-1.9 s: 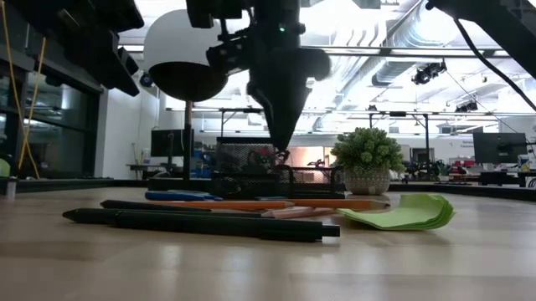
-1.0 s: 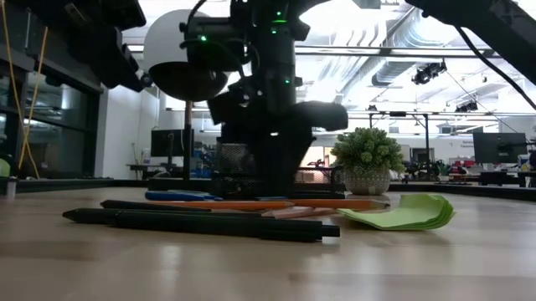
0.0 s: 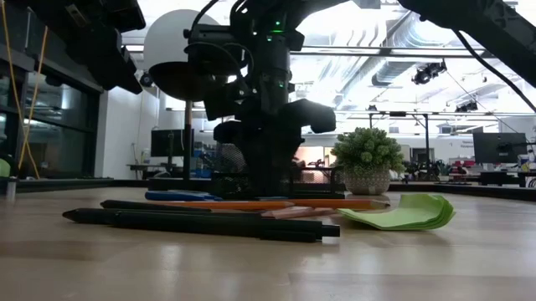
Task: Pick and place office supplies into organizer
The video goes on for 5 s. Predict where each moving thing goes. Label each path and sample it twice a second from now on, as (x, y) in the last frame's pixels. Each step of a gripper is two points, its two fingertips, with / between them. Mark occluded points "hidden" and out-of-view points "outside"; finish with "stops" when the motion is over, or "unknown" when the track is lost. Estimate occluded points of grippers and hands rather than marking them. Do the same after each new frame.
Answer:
robot's right gripper: (267, 194)/(256, 193) (267, 194)/(257, 194) (267, 193)/(257, 193) (261, 176)/(249, 176) (255, 164)/(248, 166) (264, 168)/(245, 170) (273, 188)/(256, 187) (268, 194)/(253, 193) (268, 210)/(254, 207) (265, 209)/(265, 209) (277, 199)/(277, 199)

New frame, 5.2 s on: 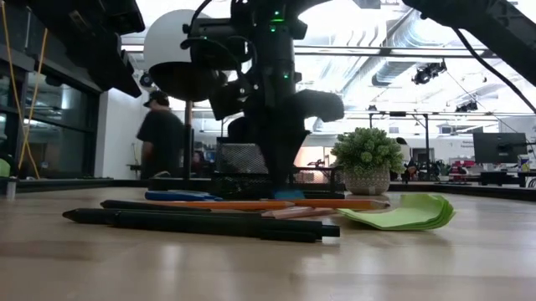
small blue binder clip: (288, 196) (282, 201) (282, 201) (282, 201) (282, 201) (282, 201) (287, 199) (294, 189) (281, 174) (251, 162) (248, 169)
robot's left gripper: (139, 96)/(139, 96) (140, 97)/(140, 97) (140, 97)/(140, 97) (140, 97)/(140, 97) (139, 97)/(139, 97) (139, 97)/(139, 97) (141, 97)/(141, 97) (139, 99)/(139, 99) (130, 107)/(130, 107) stops
robot's right gripper: (279, 188)/(279, 188) (283, 184)/(282, 184) (283, 185)/(271, 185) (280, 194)/(269, 194) (285, 208)/(274, 208) (286, 211)/(283, 211) (287, 201)/(284, 200) (296, 192)/(292, 192) (270, 170)/(268, 170) (232, 149)/(231, 148) (233, 150)/(233, 150)

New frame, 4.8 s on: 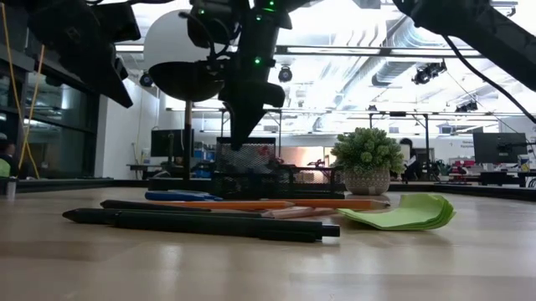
small blue binder clip: (245, 166) (254, 175) stops
robot's left gripper: (130, 107)/(130, 107) (130, 107)/(130, 107) (130, 107)/(130, 106) (127, 105)/(127, 105) (128, 104)/(128, 104) (129, 104)/(129, 104) (134, 98)/(134, 98) stops
robot's right gripper: (231, 149)/(231, 149) (247, 152)/(246, 152) (277, 133)/(277, 133) (305, 124)/(305, 124) (296, 97)/(296, 97) (384, 126)/(384, 125) (434, 88)/(437, 90) (377, 128)/(401, 144) (387, 163)/(425, 182) (388, 192)/(418, 205) (398, 211)/(424, 221)

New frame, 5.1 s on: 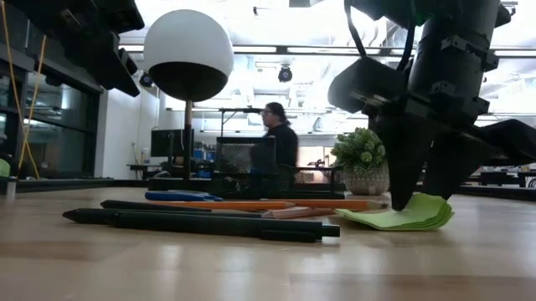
green sticky note pad: (403, 215) (420, 214) (391, 160) (353, 144) (322, 135) (312, 156) (308, 163) (310, 174) (312, 189) stops
robot's right gripper: (399, 213)/(421, 222) (404, 206)/(405, 206) (383, 154)/(383, 154) (339, 154)/(339, 154) (325, 124)/(325, 124) (315, 149)/(315, 149) (314, 156)/(314, 156) (312, 156)/(317, 158) (302, 152)/(315, 157) (305, 100)/(311, 104) (308, 57)/(317, 64)

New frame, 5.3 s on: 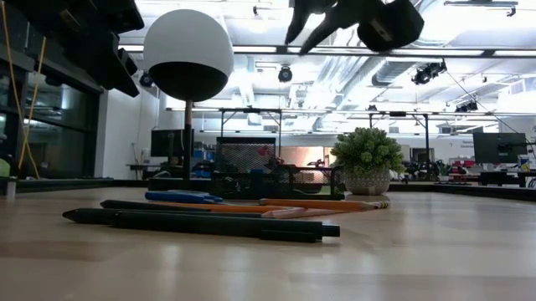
orange pencil: (319, 204) (319, 204) (319, 204) (319, 204) (319, 204) (319, 204) (319, 204) (319, 204) (320, 205) (318, 177) (305, 119)
robot's right gripper: (287, 43)/(297, 52) (249, 102)/(263, 113) (236, 125)/(257, 140) (301, 162)/(336, 176) (305, 186)/(334, 195) (301, 191)/(330, 200) (303, 193)/(333, 201) (304, 211)/(331, 218) (318, 215)/(321, 216) (319, 190)/(322, 191) (303, 125)/(304, 125)

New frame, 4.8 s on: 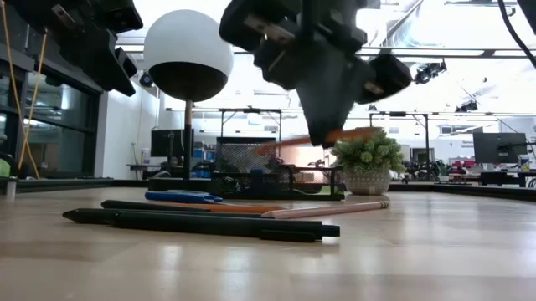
orange pencil: (317, 140) (286, 88) (281, 58) (278, 40) (291, 65) (289, 82) (256, 94) (257, 104) (257, 122) (262, 131) (267, 140)
robot's left gripper: (132, 95)/(132, 95) (124, 102)/(124, 102) (122, 92)/(122, 92) (124, 90)/(124, 90) (127, 89)/(127, 89) stops
robot's right gripper: (319, 146)/(321, 147) (295, 93)/(295, 93) (292, 53)/(292, 54) (286, 28)/(286, 29) (294, 46)/(294, 46) (289, 63)/(290, 64) (255, 76)/(256, 76) (256, 81)/(258, 82) (249, 81)/(258, 85) (264, 44)/(272, 50) outside/(295, 11)

